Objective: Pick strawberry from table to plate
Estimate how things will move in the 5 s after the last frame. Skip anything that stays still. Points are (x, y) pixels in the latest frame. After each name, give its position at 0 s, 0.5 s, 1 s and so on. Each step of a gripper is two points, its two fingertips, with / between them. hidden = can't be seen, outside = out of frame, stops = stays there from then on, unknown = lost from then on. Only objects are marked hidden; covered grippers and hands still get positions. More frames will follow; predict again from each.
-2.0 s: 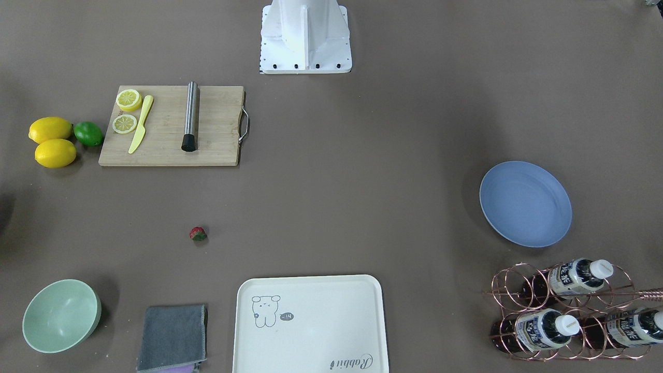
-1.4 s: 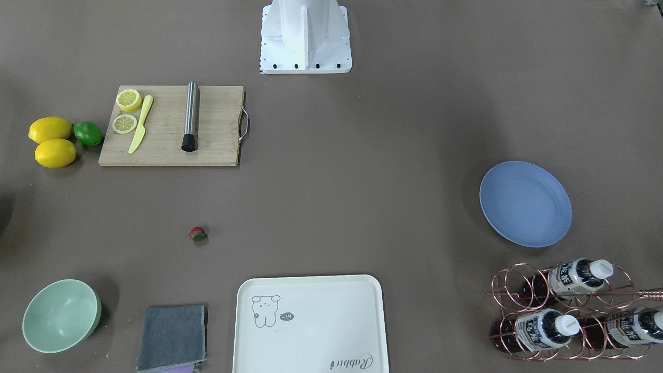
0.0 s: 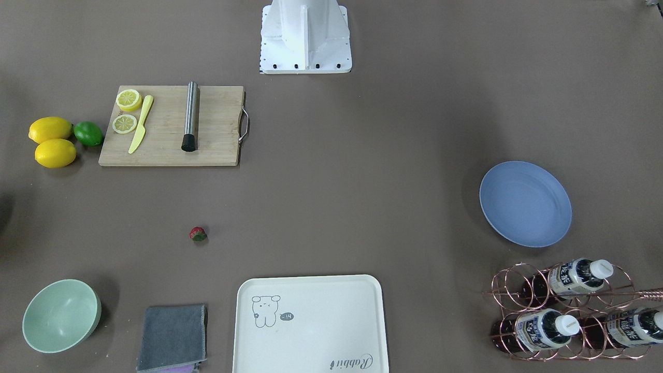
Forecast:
blue plate: (525, 204) (525, 204) (525, 204) (525, 204) (525, 204) (525, 204) (525, 204) (525, 204) (523, 202) (521, 201) (508, 200)
robot's left gripper: outside outside outside outside/(648, 207) (630, 212)/(591, 207) (599, 210)/(565, 203) (585, 210)/(559, 205) (578, 210)/(561, 207) (568, 211)/(566, 210) (565, 208)/(564, 208) (561, 203)/(560, 203)

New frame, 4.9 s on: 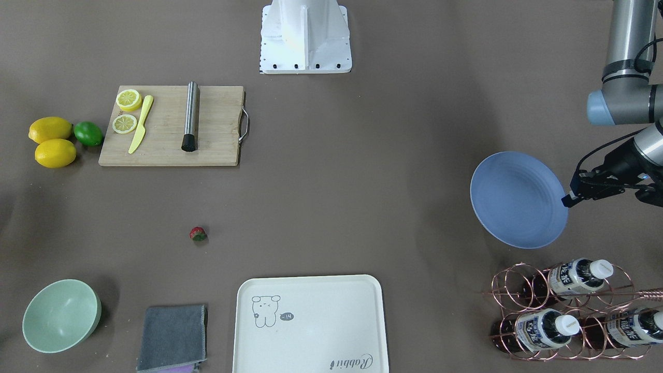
blue plate: (519, 200) (460, 201) (391, 189) (326, 169) (314, 162) (309, 160) stops
robot's left gripper: (564, 204)/(563, 204) (514, 198)/(514, 198) (436, 192)/(435, 192) (372, 165)/(372, 165) (350, 152)/(349, 152) (363, 153)/(340, 152) (382, 157)/(349, 154) (395, 163)/(361, 161) (400, 167)/(366, 165) stops
robot's right gripper: outside outside outside (2, 209)/outside (42, 213)/outside (89, 217)/(45, 221) (167, 214)/(126, 216) (203, 204)/(164, 208) (215, 219)/(176, 222) (214, 226)/(177, 229) (218, 237)/(184, 238)

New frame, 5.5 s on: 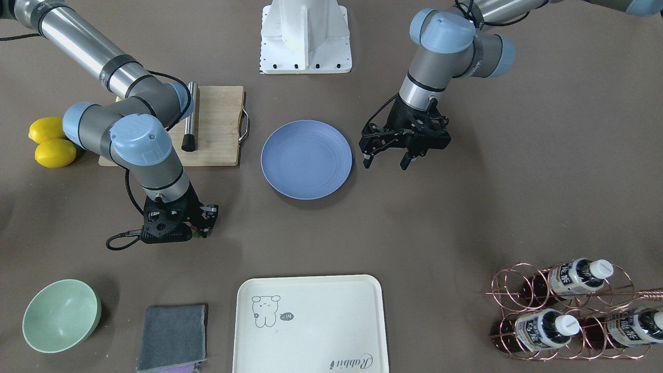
red strawberry: (198, 234) (192, 229) (230, 203) (271, 173) (298, 158) (305, 160) hidden hidden hidden (283, 150) (283, 150)
robot's left gripper: (401, 168)/(367, 166) (407, 171)/(373, 170) (464, 191)/(430, 192) (540, 205)/(504, 208) (608, 199)/(570, 198) (628, 199)/(588, 198) (629, 200)/(589, 198) (633, 199)/(593, 198) outside/(646, 193) outside outside
robot's right gripper: (204, 236)/(190, 237) (202, 235)/(187, 236) (233, 209)/(218, 211) (283, 178)/(269, 180) (310, 156)/(297, 158) (314, 164)/(301, 167) (325, 161)/(297, 166) (279, 159)/(237, 162) (103, 185)/(48, 191) outside outside

